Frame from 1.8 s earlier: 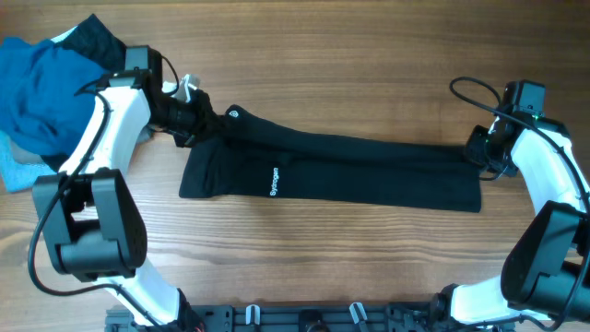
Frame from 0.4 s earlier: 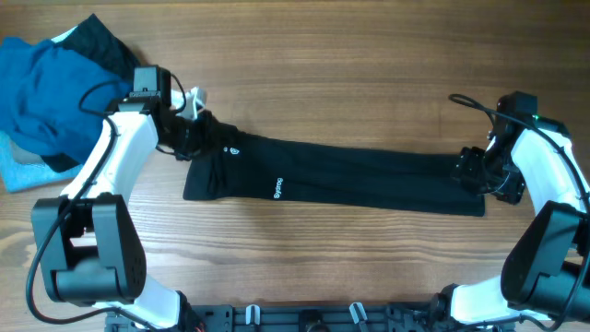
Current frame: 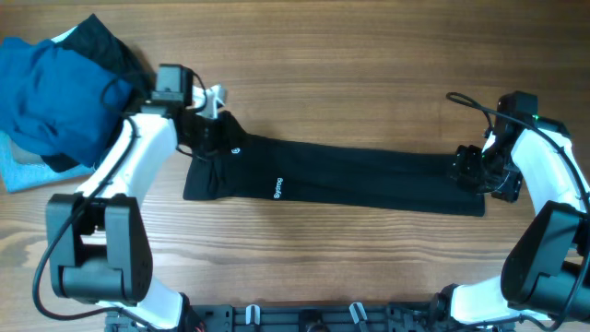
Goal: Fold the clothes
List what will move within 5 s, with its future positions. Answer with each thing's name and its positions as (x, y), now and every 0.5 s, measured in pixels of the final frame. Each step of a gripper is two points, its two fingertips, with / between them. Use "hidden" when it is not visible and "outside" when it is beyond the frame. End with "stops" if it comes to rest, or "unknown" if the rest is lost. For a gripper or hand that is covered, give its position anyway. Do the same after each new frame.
black polo shirt with white logo: (323, 174) (323, 174) (323, 174) (323, 174) (325, 173) (316, 170) (304, 168) (300, 168) stops
robot's left gripper: (241, 144)/(251, 141) (223, 164)/(240, 158) (212, 152)/(233, 143) (206, 148)/(229, 137) stops
robot's right gripper: (454, 178)/(492, 193) (452, 176)/(494, 193) (448, 181)/(489, 193) (443, 182)/(480, 191) (455, 185)/(456, 185) (437, 144)/(440, 144) (387, 158)/(389, 158) (353, 155)/(370, 155) (365, 146)/(387, 149) (338, 154)/(359, 157) (340, 153)/(356, 157)

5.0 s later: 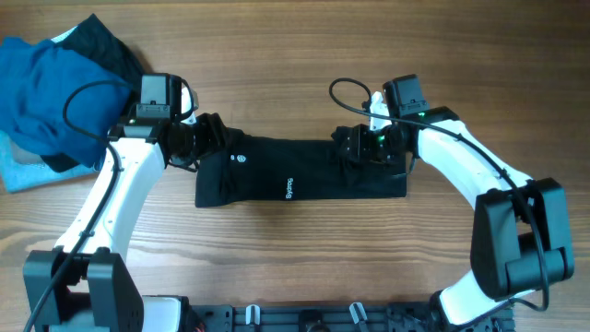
black polo shirt with white logo: (300, 168) (300, 168) (300, 168) (300, 168) (300, 168) (301, 168) (277, 164) (305, 165) (323, 168) stops
robot's left gripper: (205, 149)/(231, 137) (205, 149)/(231, 137) (205, 149)/(231, 137) (203, 152)/(231, 138) (206, 172)/(236, 160) (223, 166)/(224, 166) (177, 136)/(177, 136) (305, 123)/(307, 123) (351, 136)/(354, 135) (355, 144)/(365, 145) (264, 105)/(278, 100)
robot's right gripper: (340, 153)/(356, 157) (341, 175)/(342, 175) (330, 172)/(339, 172) (329, 177)/(345, 176) (353, 155)/(376, 155) (358, 157)/(381, 157) (388, 150)/(416, 154) (394, 149)/(423, 154) (394, 155)/(423, 159) (398, 152)/(429, 163) (356, 144)/(379, 148)

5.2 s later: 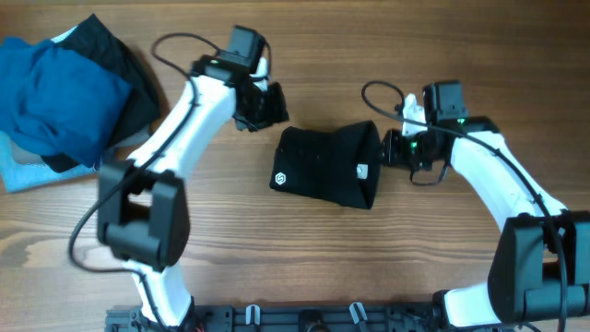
black polo shirt with white logo: (327, 166) (340, 170) (340, 173) (337, 175) (338, 177) (343, 175) (349, 174) (358, 168) (362, 164) (361, 163) (351, 153)
robot's left gripper: (276, 123)/(290, 119) (293, 156)/(310, 153) (270, 147)/(288, 142) (292, 147)/(316, 146) (290, 176)/(312, 174) (287, 150)/(309, 145) (298, 169)/(320, 167) (303, 167)/(323, 163) (314, 147)/(336, 143) (332, 158)/(357, 159) (336, 147)/(340, 147)
robot's right gripper: (376, 157)/(385, 159) (402, 147)/(411, 150) (389, 153)/(403, 157) (367, 183)/(382, 188) (394, 141)/(398, 142) (364, 192)/(379, 199) (353, 197)/(354, 197) (383, 165)/(387, 165) (375, 166)/(399, 168) (372, 175)/(403, 178) (384, 156)/(420, 158)

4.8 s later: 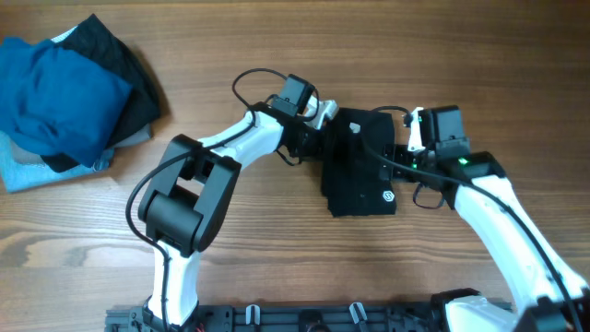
black polo shirt with white logo: (360, 162) (337, 140) (320, 138) (314, 136) (147, 60) (68, 66) (61, 73) (52, 81) (46, 86) (50, 87) (55, 87)
robot's left gripper: (336, 156)/(348, 157) (321, 135)/(322, 135) (287, 138)/(307, 132) (287, 122)/(288, 122) (129, 39)/(130, 39) (26, 56)/(28, 53) outside/(4, 71) (29, 41)/(58, 9) (33, 93)/(47, 59) (68, 58)/(91, 26) (112, 96)/(132, 65)
robot's right gripper: (380, 160)/(415, 162) (388, 161)/(424, 163) (388, 159)/(425, 162) (388, 161)/(426, 163) (388, 161)/(426, 164) (388, 162)/(426, 164) (387, 163)/(427, 166) (386, 165)/(426, 168) (386, 172)/(428, 175) (385, 167)/(428, 170) (385, 167)/(428, 170)

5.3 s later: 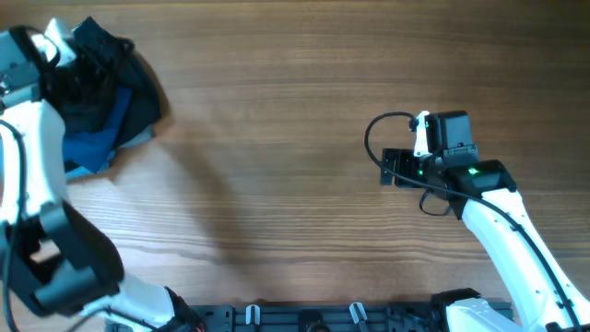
robot's left gripper: (112, 74)/(134, 45) (169, 156)/(212, 138) (140, 175)/(187, 159) (132, 195)/(182, 181) (132, 195)/(182, 181) (132, 195)/(182, 182) (132, 195)/(182, 182) (132, 195)/(182, 182) (139, 198)/(189, 188) (152, 174)/(199, 173) (157, 176)/(205, 177)
robot's right gripper: (382, 164)/(426, 166) (395, 155)/(437, 160) (419, 177)/(468, 178) (428, 179)/(479, 182) (429, 179)/(480, 181) (418, 169)/(470, 159) (408, 176)/(457, 166) stops

